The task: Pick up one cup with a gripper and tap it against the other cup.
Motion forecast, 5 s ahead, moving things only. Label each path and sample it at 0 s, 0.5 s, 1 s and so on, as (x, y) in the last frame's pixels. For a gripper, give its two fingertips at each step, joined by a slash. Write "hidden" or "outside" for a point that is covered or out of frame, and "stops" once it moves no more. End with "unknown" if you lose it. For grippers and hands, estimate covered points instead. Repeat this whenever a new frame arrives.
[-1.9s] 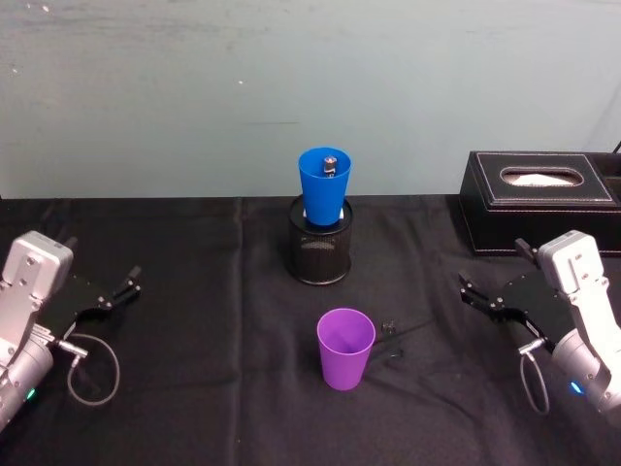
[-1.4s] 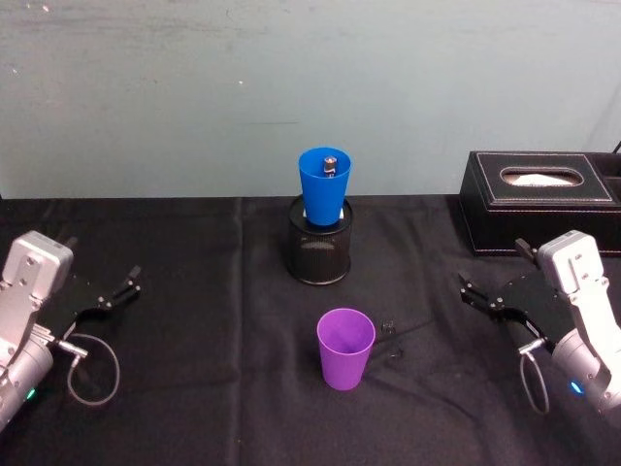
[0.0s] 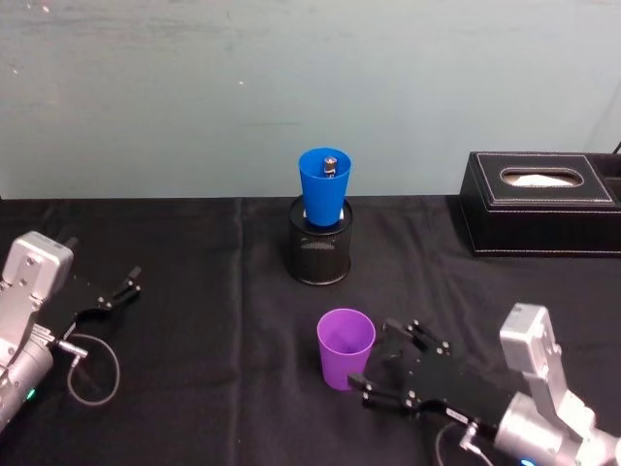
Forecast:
purple plastic cup: (344, 348) (344, 348) (344, 348) (345, 346) (344, 329) (342, 298) (341, 268) stops
robot's right gripper: (353, 381)/(389, 330) (333, 359)/(370, 315) (327, 359)/(363, 314) (323, 357)/(360, 313) (326, 351)/(355, 317) (320, 300)/(349, 266) (318, 269)/(349, 234) stops

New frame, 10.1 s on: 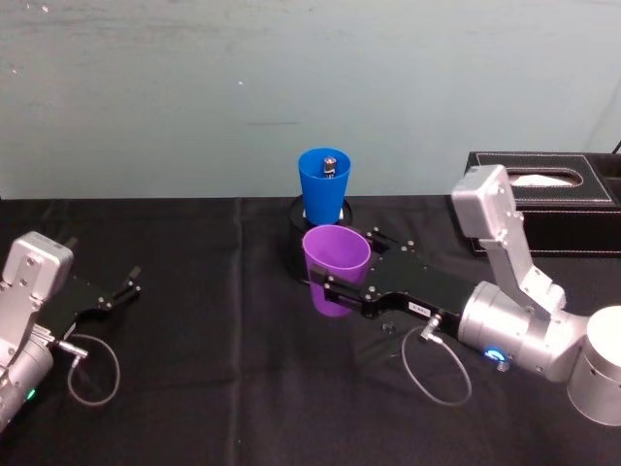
purple plastic cup: (335, 268) (325, 243) (314, 221) (314, 207) (314, 193) (313, 185) stops
robot's right gripper: (313, 272)/(344, 237) (304, 243)/(336, 214) (293, 220)/(325, 193) (288, 208)/(320, 181) (292, 192)/(325, 166) (291, 184)/(324, 158) stops

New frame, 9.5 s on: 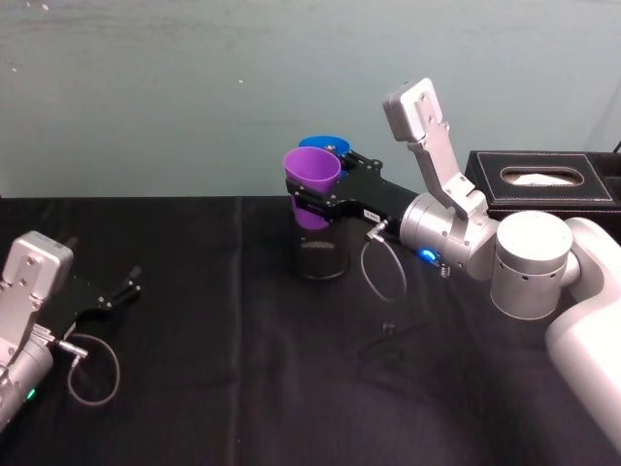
purple plastic cup: (312, 185) (312, 185) (312, 185) (314, 185) (322, 222) (333, 284) (338, 323) (339, 334) stops
robot's right gripper: (291, 184)/(323, 159) (291, 184)/(323, 159) (291, 184)/(323, 159) (291, 184)/(323, 159) (296, 218)/(329, 189) (310, 293)/(343, 261) (316, 329)/(350, 299) (320, 337)/(354, 308) (317, 339)/(353, 309) (310, 335)/(357, 295) (352, 261)/(408, 230)

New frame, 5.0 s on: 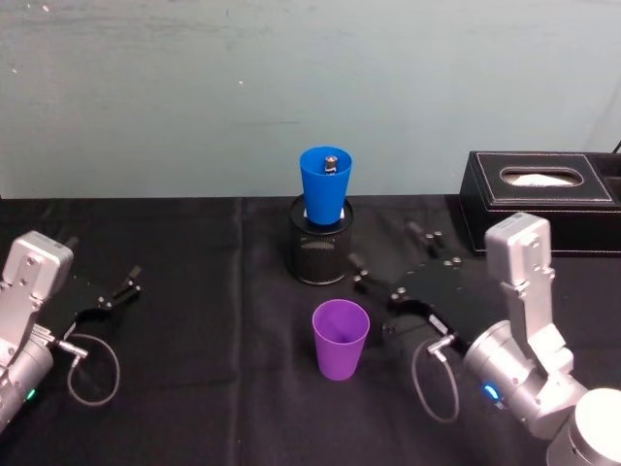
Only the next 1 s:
robot's right gripper: (352, 261)/(408, 230) (409, 276)/(468, 262) (403, 284)/(462, 269)

